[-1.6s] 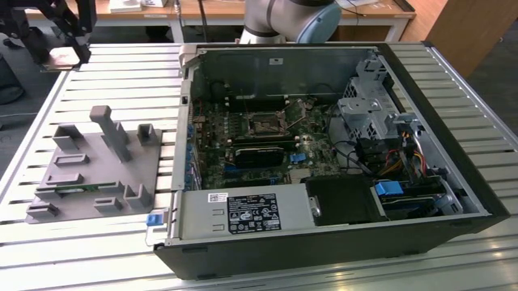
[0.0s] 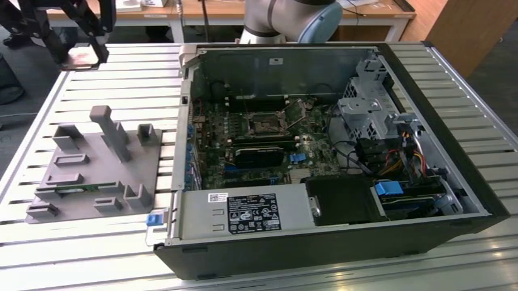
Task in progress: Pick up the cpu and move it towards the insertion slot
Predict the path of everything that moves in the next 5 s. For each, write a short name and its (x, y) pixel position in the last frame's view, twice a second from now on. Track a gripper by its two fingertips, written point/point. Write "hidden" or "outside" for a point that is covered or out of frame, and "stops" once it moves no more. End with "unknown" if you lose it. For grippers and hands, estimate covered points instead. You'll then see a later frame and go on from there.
silver CPU chip: (80, 57) (85, 57) (90, 57) (94, 57) (99, 57) (105, 57) (111, 57) (116, 56) (122, 56) (129, 55) (136, 55)
gripper: (101, 57)/(65, 58) (106, 57)/(70, 58) (110, 57)/(74, 58) (115, 57)/(79, 58) (119, 57)/(84, 58) (123, 56)/(88, 57) (128, 56)/(93, 57) (135, 56)/(100, 57) (141, 55)/(107, 56) (148, 55)/(114, 56) (154, 54)/(120, 55)

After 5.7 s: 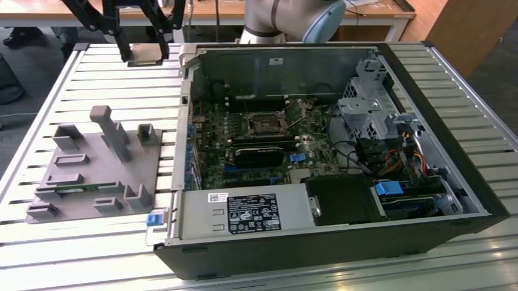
silver CPU chip: (145, 54) (152, 53) (158, 53) (164, 53) (170, 53) (176, 52) (182, 51) (188, 51) (194, 49) (200, 47) (205, 46)
gripper: (164, 54)/(130, 55) (170, 53)/(137, 54) (176, 53)/(143, 54) (182, 52)/(149, 53) (188, 52)/(155, 53) (194, 51)/(161, 52) (199, 51)/(167, 52) (205, 50)/(173, 51) (211, 48)/(179, 49) (216, 46)/(185, 47) (221, 45)/(190, 45)

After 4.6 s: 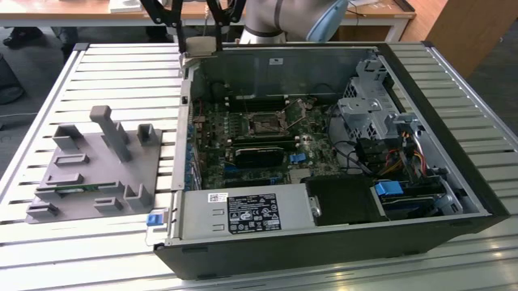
silver CPU chip: (201, 47) (206, 46) (212, 44) (217, 42) (222, 40) (228, 38) (233, 36) (238, 34) (244, 32) (249, 31) (253, 30)
gripper: (217, 46)/(186, 47) (222, 44)/(192, 45) (228, 43)/(197, 44) (233, 42)/(203, 42) (237, 40)/(208, 40) (243, 37)/(214, 38) (248, 35)/(219, 35) (253, 33)/(225, 33) (257, 31)/(229, 32) (262, 30)/(234, 31) (266, 29)/(239, 29)

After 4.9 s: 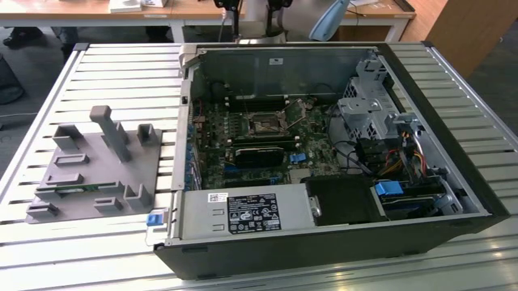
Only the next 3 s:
silver CPU chip: (253, 30) (257, 29) (259, 27) (261, 26) (261, 25) (263, 24) (266, 24)
gripper: (266, 29)/(238, 30) (270, 28)/(243, 29) (273, 27)/(246, 28) (274, 25)/(247, 25) (274, 24)/(247, 24) (275, 23)/(249, 24) (279, 24)/(254, 24)

